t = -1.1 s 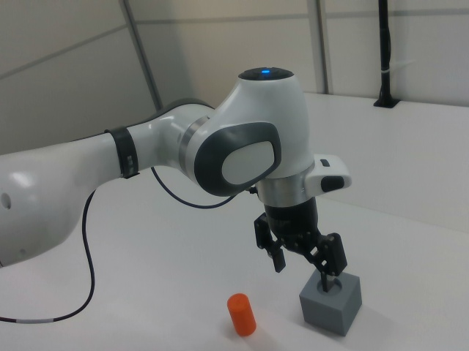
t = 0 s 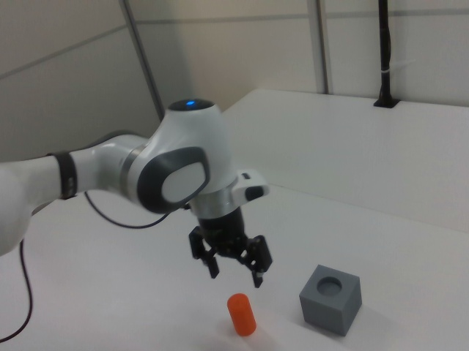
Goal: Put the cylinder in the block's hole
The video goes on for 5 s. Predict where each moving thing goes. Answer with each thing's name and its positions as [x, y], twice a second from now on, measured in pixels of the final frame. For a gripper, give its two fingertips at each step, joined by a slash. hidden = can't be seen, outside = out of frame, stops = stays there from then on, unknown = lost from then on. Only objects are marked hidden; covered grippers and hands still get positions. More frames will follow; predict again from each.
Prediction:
orange cylinder: [241, 314] [240, 314] [239, 314] [256, 286] [294, 267] [333, 271] [328, 273] [324, 274] [318, 278] stops
gripper: [259, 284]/[219, 275] [245, 297]/[207, 292] [254, 311]/[222, 308] [256, 296]/[235, 295] [323, 255]/[301, 250] [345, 274]/[323, 268] [343, 272]/[321, 266] [333, 275]/[311, 269] [330, 278]/[302, 271] [324, 255]/[283, 244] [298, 249]/[257, 238]

